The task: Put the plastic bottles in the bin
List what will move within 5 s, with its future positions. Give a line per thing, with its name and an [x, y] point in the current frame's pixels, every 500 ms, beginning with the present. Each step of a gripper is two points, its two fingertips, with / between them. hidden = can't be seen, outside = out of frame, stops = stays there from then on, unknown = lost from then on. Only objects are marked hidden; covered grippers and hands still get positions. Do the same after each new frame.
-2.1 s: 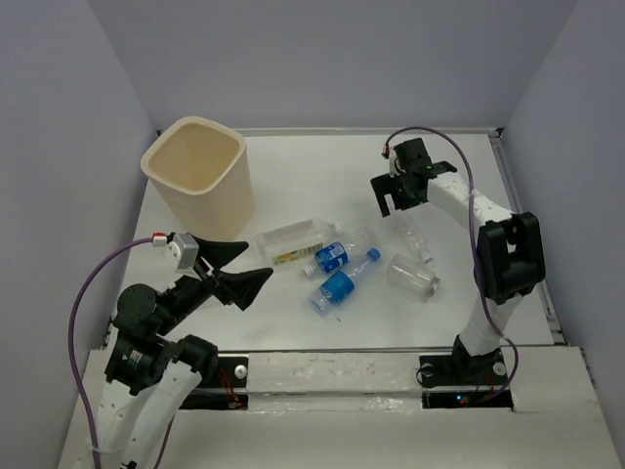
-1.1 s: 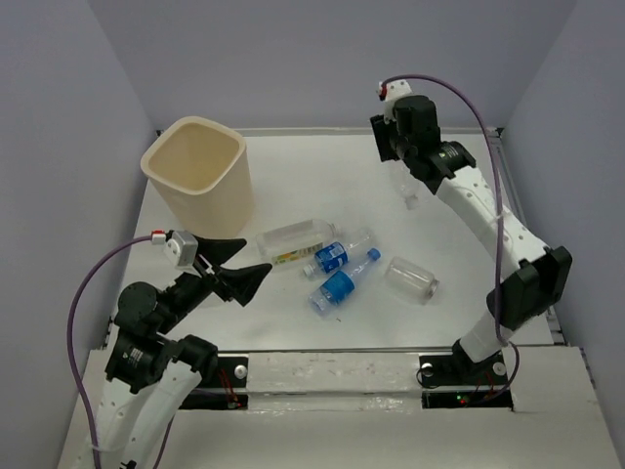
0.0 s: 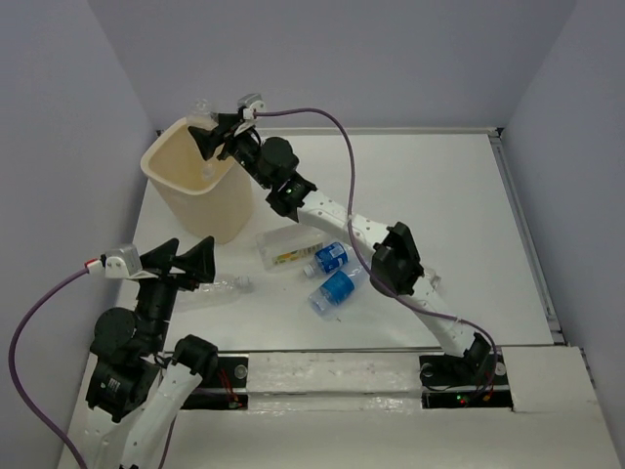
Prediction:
large clear unlabeled bottle: [207, 292] [207, 292] [207, 292] [207, 292] [202, 284] [196, 222] [190, 160] [189, 114] [193, 143] [200, 167] [203, 176]
left gripper: [177, 238]/[213, 236] [167, 237]/[203, 229] [157, 236]/[193, 223] [152, 237]/[188, 222] [152, 236]/[188, 221] [152, 240]/[187, 226] [152, 245]/[185, 231] [153, 247]/[186, 235] [154, 246]/[187, 234] [157, 245]/[189, 234] [176, 237]/[209, 232]
right gripper: [189, 128]/[215, 115] [210, 192]/[236, 189] [232, 259]/[258, 272] [204, 288]/[235, 300] [203, 289]/[236, 298] [195, 234]/[224, 234] [187, 179]/[212, 170] [185, 136]/[208, 120] [181, 146]/[204, 126] [201, 167]/[224, 146] [311, 217]/[336, 204]

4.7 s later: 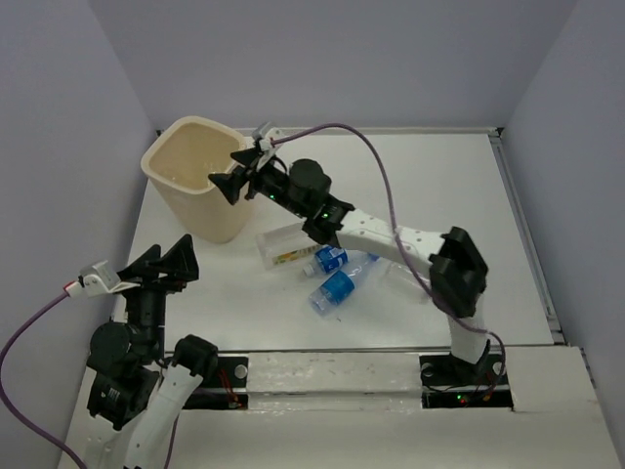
short clear wide-mouth bottle: [411, 278] [411, 278] [411, 278] [411, 278] [415, 278] [423, 271] [370, 236] [286, 190] [203, 144] hidden hidden
left gripper: [158, 244]/[189, 234] [177, 237]/[211, 232] [178, 238]/[213, 236] [175, 240]/[208, 239] [174, 240]/[207, 239] [174, 240]/[207, 239] [173, 241]/[207, 238] [173, 241]/[206, 237] [172, 241]/[206, 235] [192, 240]/[223, 235] [271, 246]/[289, 246]
right gripper: [209, 176]/[231, 153] [340, 239]/[364, 231] [382, 274]/[403, 269] [383, 274]/[407, 261] [391, 272]/[420, 261] [399, 261]/[429, 254] [347, 226]/[376, 218] [266, 180]/[294, 169] [186, 135]/[212, 120] [217, 153]/[245, 137] [337, 191]/[366, 180]

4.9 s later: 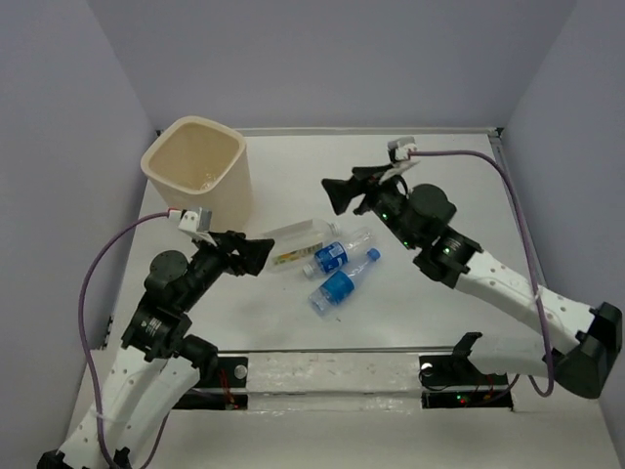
blue-label bottle with blue cap: [343, 282] [343, 282] [347, 284] [353, 288] [325, 223] [237, 139] [182, 108] [187, 129] [191, 146] stops
left gripper: [256, 240]/[274, 240] [330, 268]/[342, 266] [334, 249]/[370, 270] [344, 265]/[372, 291] [312, 216]/[338, 228] [219, 141]/[249, 139] [155, 112]/[190, 100] [142, 136]/[186, 114] [136, 156]/[184, 129] [159, 171]/[195, 159] [181, 199]/[219, 205]
right gripper: [322, 181]/[353, 169] [391, 232]/[418, 223] [402, 237]/[432, 231] [406, 240]/[437, 234] [401, 241]/[430, 231] [382, 246]/[406, 229] [365, 249]/[385, 234] [355, 246]/[375, 244] [348, 243]/[367, 252] [354, 242]/[373, 253] [352, 220]/[372, 227]

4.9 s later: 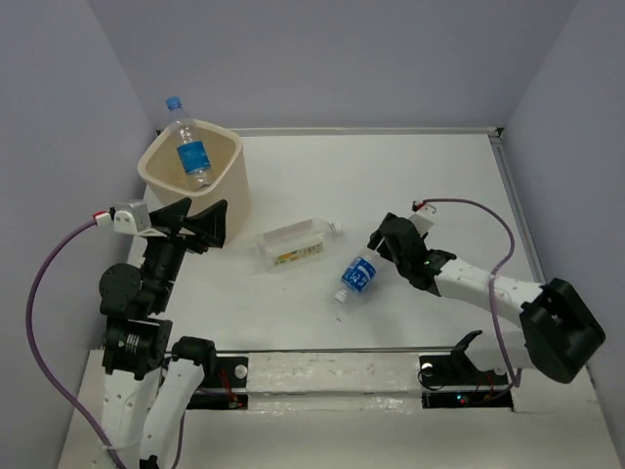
blue-label bottle with blue cap: [189, 146] [189, 146] [189, 146] [191, 152] [193, 160] stops
blue-label bottle with white cap: [363, 268] [307, 192] [235, 109] [221, 148] [219, 173] stops
large bottle with yellow-green label: [296, 242] [296, 242] [296, 242] [296, 242] [296, 242] [296, 242] [296, 242] [298, 241] [301, 239] [306, 243] [308, 205]
left gripper: [188, 198]/[227, 200] [162, 202]/[200, 216] [169, 209]/[206, 209] [159, 215]/[195, 212] [179, 214]/[214, 212] [239, 209]/[269, 213] [299, 204]/[324, 213] [315, 204]/[340, 215] [312, 205]/[339, 216] [312, 215]/[339, 226] [302, 179]/[329, 186]
right gripper: [369, 245]/[388, 259] [306, 153]/[332, 143] [226, 71]/[260, 61] [202, 117]/[232, 101] [224, 155]/[254, 136] [296, 189]/[328, 178] [369, 224]/[403, 220] [387, 237]/[422, 233] [384, 242]/[420, 235] [383, 245]/[419, 236] [381, 248]/[416, 237]

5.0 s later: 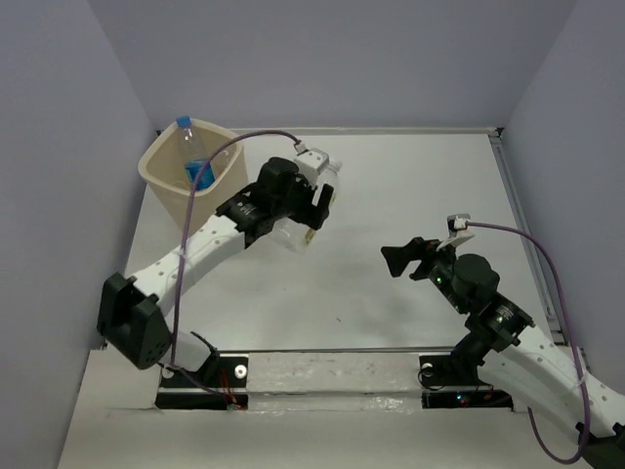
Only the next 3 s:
large bottle with yellow-green label: [310, 206] [181, 112] [177, 138] [179, 148] stops
left gripper: [305, 180]/[331, 188] [151, 111]/[200, 99] [139, 137]/[194, 114] [137, 158]/[194, 129] [131, 145]/[178, 121] [154, 155]/[187, 146] [188, 213]/[223, 220]
right gripper: [381, 248]/[416, 237] [378, 252]/[412, 241] [372, 254]/[403, 244] [368, 253]/[397, 243] [368, 250]/[396, 240] [396, 244]/[422, 231] [456, 239]/[480, 221]

